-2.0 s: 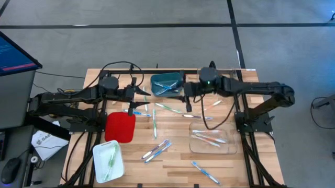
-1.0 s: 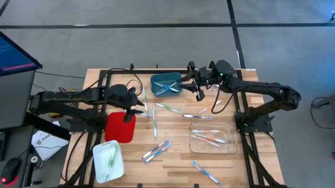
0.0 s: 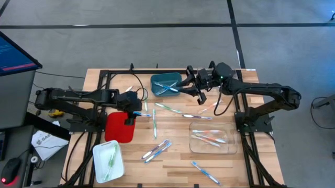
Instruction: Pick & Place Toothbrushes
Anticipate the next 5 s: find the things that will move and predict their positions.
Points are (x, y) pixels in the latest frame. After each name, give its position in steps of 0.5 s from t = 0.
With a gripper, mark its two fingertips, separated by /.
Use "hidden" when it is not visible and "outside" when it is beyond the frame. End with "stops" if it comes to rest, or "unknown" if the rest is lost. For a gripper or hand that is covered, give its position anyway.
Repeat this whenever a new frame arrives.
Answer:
green toothbrush: (169, 108) (169, 108) (169, 108) (169, 108) (169, 108) (169, 108) (169, 109) (168, 110) (166, 110) (160, 108) (150, 106)
robot's left gripper: (142, 109)/(141, 115) (143, 109)/(143, 115) (146, 107)/(145, 113) (161, 102)/(161, 108) (168, 101)/(168, 106) (167, 106)/(166, 112) (166, 109)/(165, 112) (165, 110)/(165, 113) (163, 109)/(163, 109) (158, 109)/(158, 109) (151, 106)/(151, 107)

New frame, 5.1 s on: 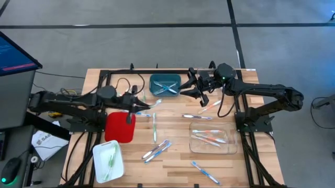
green toothbrush: (149, 106) (146, 106) (147, 107) (144, 126) (131, 147) (124, 157) (118, 166) (112, 160) (108, 163) stops
robot's left gripper: (151, 107)/(151, 108) (149, 106)/(149, 106) (150, 108)/(150, 108) (144, 126)/(144, 127) (128, 146)/(128, 147) (123, 156)/(123, 157) (114, 165)/(114, 165) (108, 158)/(108, 158) (104, 160)/(104, 160) (105, 158)/(104, 159) (107, 161)/(107, 161)
robot's right gripper: (180, 93)/(178, 89) (180, 102)/(178, 97) (175, 106)/(173, 101) (175, 106)/(173, 101) (174, 96)/(173, 92) (175, 92)/(174, 87) (176, 89)/(175, 84) (176, 89)/(175, 84) (173, 90)/(173, 85) stops

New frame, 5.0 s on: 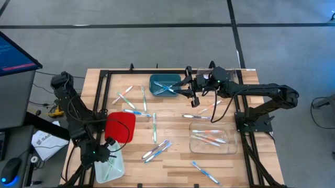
green toothbrush: (110, 164) (110, 164) (108, 167) (108, 166) (108, 166) (108, 166) (110, 163) (114, 160) stops
robot's left gripper: (107, 161)/(107, 161) (107, 162)/(107, 162) (106, 165)/(105, 165) (107, 164)/(107, 164) (107, 162)/(106, 163) (107, 161)/(106, 162) (109, 159)/(108, 160) (114, 155)/(111, 159) stops

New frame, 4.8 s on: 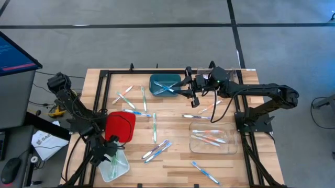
robot's left gripper: (115, 156)/(110, 162) (115, 155)/(110, 161) (115, 155)/(109, 161) (121, 153)/(115, 160) (123, 148)/(118, 155) (128, 141)/(124, 148) (134, 135)/(130, 142) (142, 127)/(139, 134) (149, 121)/(146, 128) stops
robot's right gripper: (173, 91)/(172, 87) (173, 91)/(172, 86) (173, 91)/(172, 86) (173, 91)/(172, 87) (173, 92)/(172, 87) (176, 94)/(175, 90) (181, 108)/(179, 103) (179, 99)/(178, 94) stops

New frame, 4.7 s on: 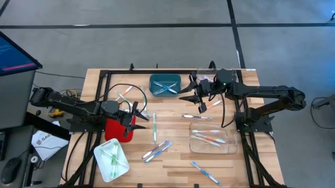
robot's left gripper: (149, 121)/(146, 128) (149, 121)/(146, 128) (150, 121)/(147, 129) (146, 97)/(148, 104) (136, 102)/(140, 106) (133, 106)/(138, 106) (132, 106)/(138, 105) (129, 104)/(134, 102) (123, 101)/(129, 99) (126, 103)/(131, 102) (126, 103)/(131, 102)

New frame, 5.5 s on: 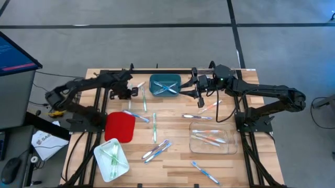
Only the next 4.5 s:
green toothbrush: (114, 158) (114, 158) (114, 158) (114, 158) (114, 158) (114, 158) (114, 158) (111, 156) (115, 144) (115, 144)
green toothbrush: (129, 98) (133, 105) (128, 115) (126, 130) (116, 150) (111, 158) (108, 160) (104, 157) (107, 154) (111, 152)
white container: (111, 160) (111, 160) (111, 160) (111, 160) (111, 160) (111, 160) (111, 160) (109, 158) (113, 147) (113, 147)
red lid: (120, 127) (120, 127) (120, 127) (120, 127) (120, 127) (120, 127) (120, 127) (120, 126) (121, 118) (121, 118)
robot's left gripper: (130, 99)/(130, 99) (135, 107)/(135, 108) (130, 120)/(130, 120) (125, 127)/(125, 128) (112, 148)/(112, 148) (111, 153)/(110, 153) (111, 157)/(111, 157) (105, 153)/(105, 154) (105, 150)/(105, 150) (110, 148)/(109, 149)
robot's right gripper: (179, 92)/(178, 88) (179, 92)/(178, 88) (179, 91)/(178, 87) (179, 91)/(178, 86) (179, 88)/(178, 83) stops

